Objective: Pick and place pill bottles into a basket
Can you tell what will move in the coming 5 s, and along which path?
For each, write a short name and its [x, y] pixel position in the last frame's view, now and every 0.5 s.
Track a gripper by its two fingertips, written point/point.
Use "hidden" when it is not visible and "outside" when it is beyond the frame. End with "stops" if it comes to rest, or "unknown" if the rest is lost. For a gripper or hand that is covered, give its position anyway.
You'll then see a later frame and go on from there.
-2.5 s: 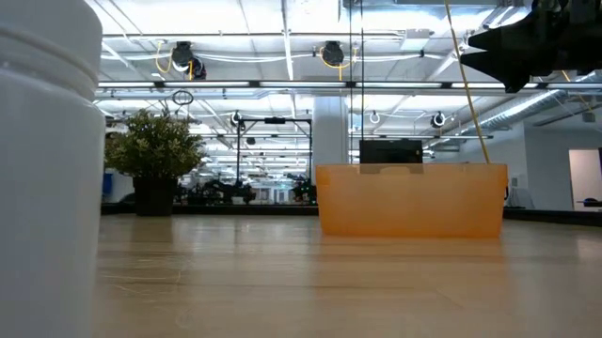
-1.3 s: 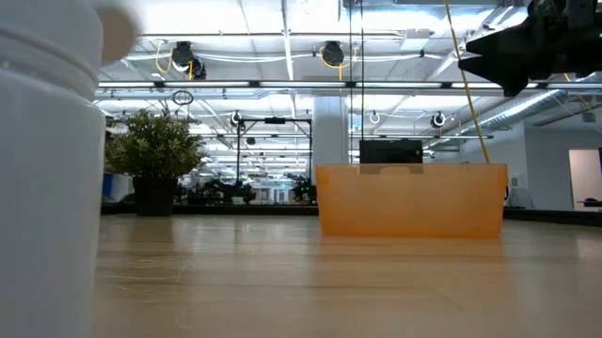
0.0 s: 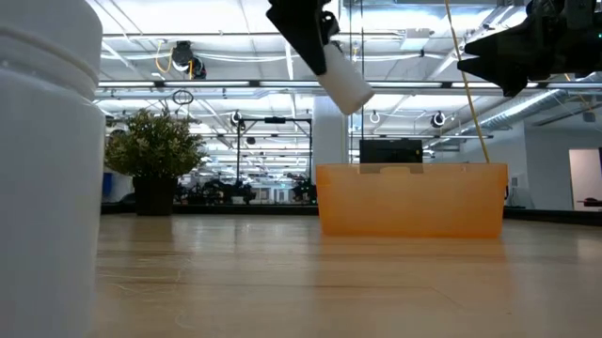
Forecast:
white pill bottle: [342, 78] [340, 122] [331, 150] [309, 163] [291, 164] [287, 183] [279, 193] stops
orange plastic basket: [411, 200] [411, 200] [411, 200] [387, 199] [368, 199] [361, 199] [345, 198] stops
robot's left gripper: [331, 78]/[325, 72] [329, 120]/[321, 116] [323, 141]/[313, 139] [301, 155]/[289, 152] [283, 154]/[270, 150] [296, 164]/[285, 161] [267, 188]/[253, 186] [285, 174]/[257, 168] [337, 64]/[324, 30] outside outside
robot's right gripper: [464, 52]/[457, 66] [464, 52]/[457, 66] [464, 52]/[457, 67] [464, 53]/[457, 67] [464, 53]/[457, 67] [464, 53]/[457, 67] [464, 53]/[457, 67] [464, 53]/[457, 68] [464, 53]/[457, 68] [469, 41]/[459, 58] [469, 36]/[459, 54]

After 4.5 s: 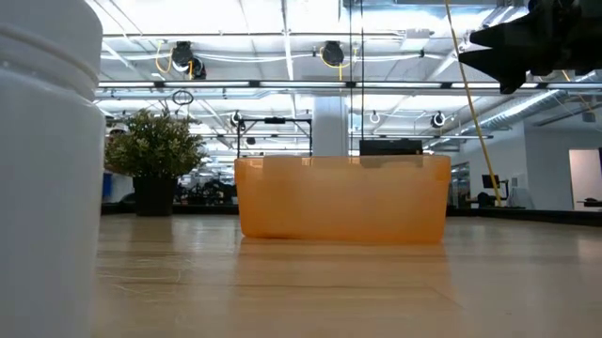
white pill bottle: [30, 183] [30, 183] [30, 183] [30, 183] [30, 183] [30, 183] [30, 183] [30, 183] [32, 182] [34, 181] [56, 167]
robot's left gripper: outside outside outside outside [207, 1]/outside [180, 71]/outside [186, 54]/outside [173, 113]/outside [156, 157]/outside [121, 145]/outside [81, 126]/outside

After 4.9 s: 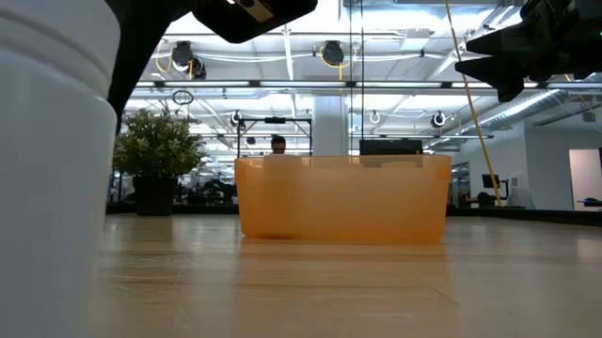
white pill bottle: [36, 180] [138, 112] [242, 60] [329, 77] [333, 116] [335, 143] [334, 176] [333, 193] stops
robot's left gripper: [82, 126]/outside [152, 120]/[45, 97] [256, 36]/[218, 19] [327, 61]/[316, 55] [340, 95]/[335, 90] [331, 138]/[323, 132] [336, 156]/[329, 149] [332, 186]/[325, 182] [332, 184]/[324, 177] [332, 184]/[325, 167] [369, 114]/[369, 82]

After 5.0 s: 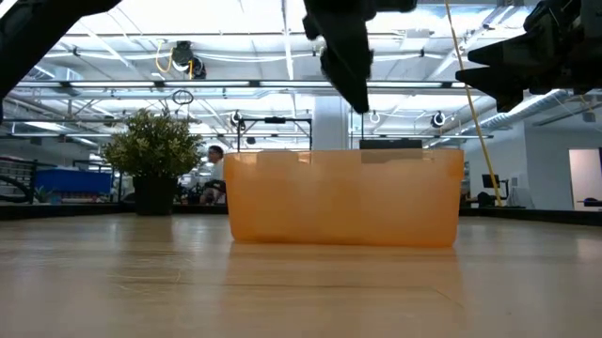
robot's left gripper: [369, 114]/[369, 82] [356, 45]/outside outside outside outside [146, 21]/outside [148, 31]/outside [154, 80]/[119, 48] [154, 81]/[119, 50] [153, 81]/[118, 49] [152, 80]/[114, 46]
robot's right gripper: [467, 59]/[456, 76] [469, 58]/[456, 75] [500, 2]/[474, 29] outside outside outside outside outside outside [511, 0]/[485, 22] [520, 56]/[488, 73]

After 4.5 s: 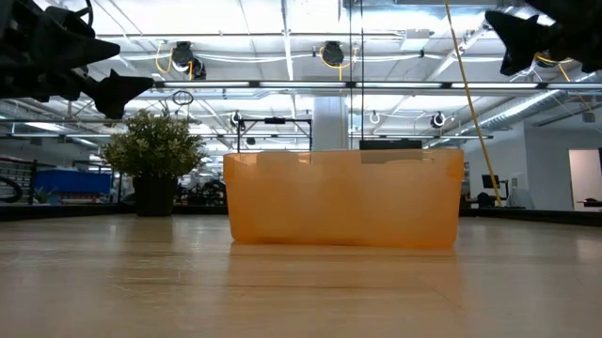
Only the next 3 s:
robot's left gripper: [153, 81]/[118, 49] [152, 80]/[114, 46] [152, 80]/[113, 45] [152, 80]/[113, 45] [147, 74]/[100, 38] [147, 76]/[101, 41] [150, 85]/[104, 53]
robot's right gripper: [511, 0]/[485, 22] [520, 56]/[488, 73] [500, 79]/[477, 92] [471, 96]/[459, 106] stops

